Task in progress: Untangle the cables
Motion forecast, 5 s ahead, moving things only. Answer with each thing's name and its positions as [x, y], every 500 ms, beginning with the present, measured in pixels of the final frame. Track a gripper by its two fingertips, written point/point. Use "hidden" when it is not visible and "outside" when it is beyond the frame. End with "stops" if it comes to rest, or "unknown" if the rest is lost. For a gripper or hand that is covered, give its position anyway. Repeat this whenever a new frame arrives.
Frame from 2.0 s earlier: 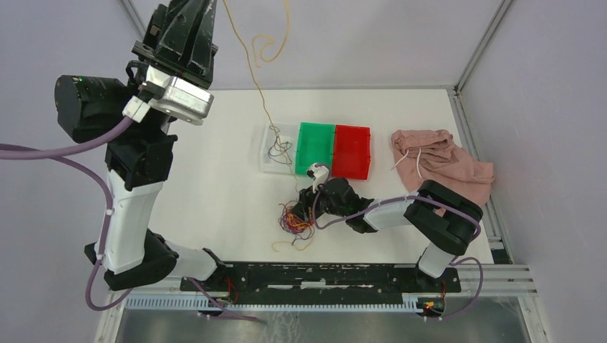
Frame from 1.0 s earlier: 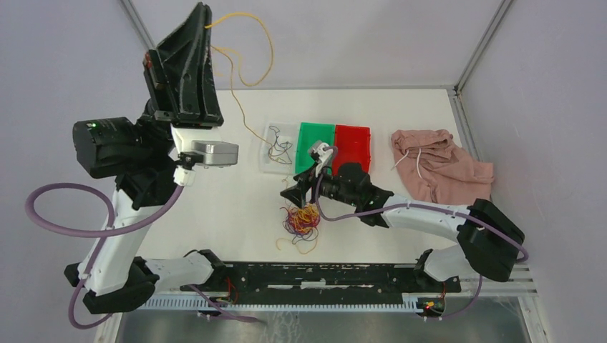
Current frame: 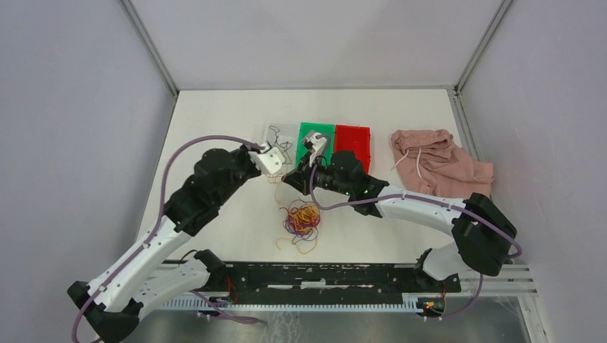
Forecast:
yellow cable: [279, 178] [266, 178] [270, 194] [252, 171] [254, 178] [260, 184] [264, 175] [268, 167] [268, 165] [263, 162] [262, 161]
robot's left gripper: [256, 144]/[256, 144] [247, 180]/[250, 186] [283, 198]/[278, 215] [285, 198]/[285, 199] [286, 187]/[286, 187] [286, 182]/[286, 182] [285, 158]/[285, 158] [280, 136]/[280, 136] [277, 133]/[277, 133] [268, 130]/[268, 130] [263, 128]/[263, 128]
robot's right gripper: [283, 178]/[283, 178] [297, 191]/[303, 186] [313, 183]/[325, 175] [315, 182]/[327, 174] [304, 194]/[315, 183] [283, 204]/[291, 191] [286, 203]/[289, 199] [288, 205]/[300, 192] [263, 188]/[276, 171] [253, 187]/[262, 179] [255, 196]/[265, 186]

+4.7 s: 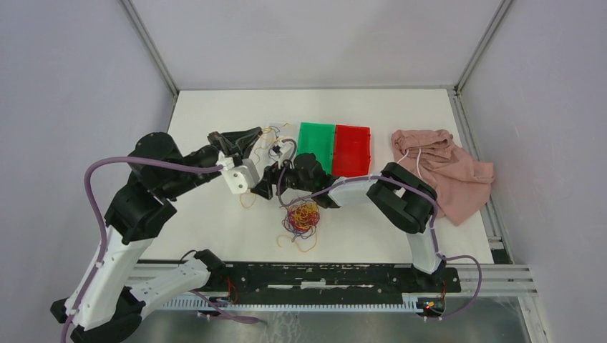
yellow cable: [262, 162] [262, 160] [261, 163] [299, 153] [339, 142] [357, 133] [355, 140] [353, 147] [352, 150] [351, 153] [352, 155]
robot's left gripper: [264, 130]/[264, 130] [263, 125]/[263, 125] [254, 129]/[254, 129] [270, 153]/[274, 175] [266, 154]/[271, 176] [264, 154]/[269, 176] stops
robot's right gripper: [252, 190]/[261, 181] [249, 189]/[258, 180] [270, 158]/[270, 158] [332, 75]/[332, 75] [352, 72]/[352, 72] [354, 88]/[354, 88] [352, 104]/[352, 104] [341, 123]/[341, 123] [348, 132]/[361, 131] [359, 130]/[379, 125] [362, 140]/[380, 130]

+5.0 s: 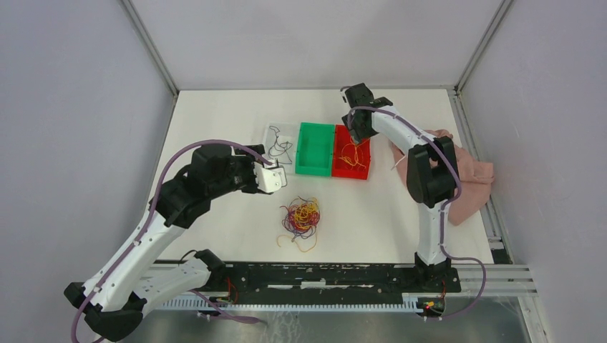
robot's right gripper: [363, 141]/[381, 131] [358, 140]/[377, 130] [355, 135]/[373, 129] [339, 150]/[348, 147] [329, 166]/[341, 158] [337, 161]/[341, 158] [345, 156]/[345, 156] [355, 156]/[355, 156] [351, 150]/[353, 150] [343, 137]/[357, 132] [350, 130]/[358, 129]

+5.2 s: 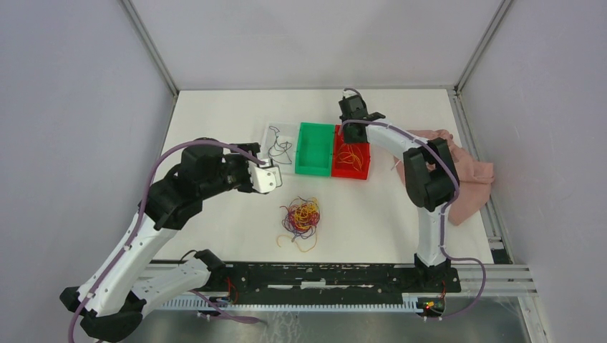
robot's left gripper: [261, 147]/[266, 170] [260, 147]/[266, 170] [262, 147]/[268, 171] [262, 148]/[267, 171] [262, 149]/[267, 173] [264, 155]/[270, 180] [266, 156]/[273, 183] [266, 173]/[272, 201] stops
robot's right gripper: [351, 140]/[354, 139] [343, 145]/[347, 145] [349, 120]/[357, 120] [350, 159]/[350, 159] [351, 156]/[351, 156] [338, 146]/[361, 145] [332, 172]/[352, 171] [314, 217]/[324, 210] [315, 213]/[321, 209] [317, 202]/[325, 199] [314, 210]/[320, 208]

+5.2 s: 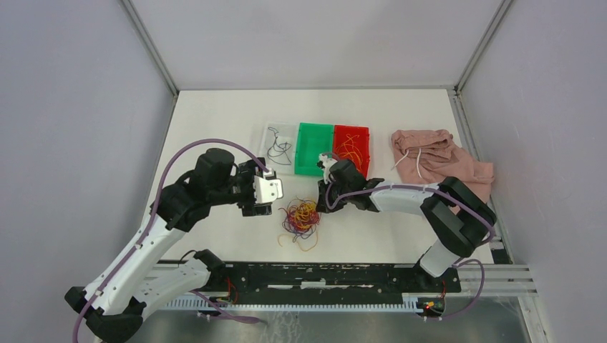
black cable: [300, 224] [307, 216] [310, 213] [308, 214] [302, 207] [293, 194] [286, 176] [269, 150] [253, 120] [229, 110] [209, 130]
tangled multicolored cable bundle: [302, 220] [310, 216] [315, 215] [314, 216] [312, 217] [307, 218] [303, 218] [303, 218] [303, 218] [301, 214] [300, 212]
robot's left gripper: [268, 173]/[272, 201] [269, 172]/[273, 200] [279, 173]/[284, 198] [284, 180]/[286, 190] [284, 184]/[284, 184] [284, 144]/[284, 144] [276, 108]/[276, 108] [252, 59]/[252, 59] outside outside outside
robot's right gripper: [317, 209]/[318, 209] [318, 195]/[318, 195] [299, 192]/[299, 192] [288, 196]/[288, 196] [282, 196]/[285, 193] [272, 198]/[275, 196] [271, 200]/[274, 198] [274, 212]/[279, 210] [281, 219]/[287, 216] [297, 231]/[300, 229] [297, 232]/[304, 228]

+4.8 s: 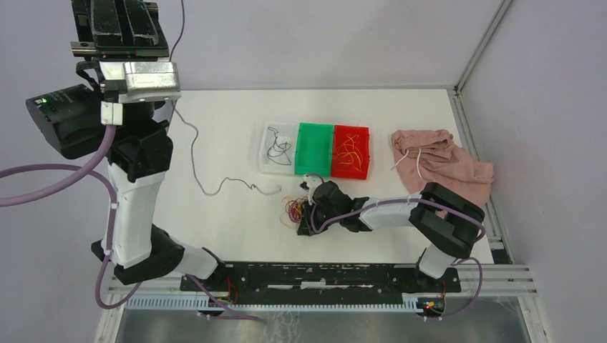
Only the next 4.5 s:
black cable: [197, 137] [233, 115] [269, 92] [270, 81] [265, 71] [265, 63] [266, 68] [271, 98] [269, 115] [272, 131]
robot's left gripper: outside outside outside outside outside outside outside outside [259, 16]/[259, 16] [278, 83]/[278, 83]
robot's right gripper: [298, 232]/[302, 230] [287, 216]/[298, 207] [284, 189]/[298, 182] [304, 176]/[318, 173] [307, 180]/[321, 177] [312, 179]/[326, 176] [312, 181]/[326, 179] [315, 185]/[329, 182] [316, 184]/[330, 182] [320, 180]/[334, 179]

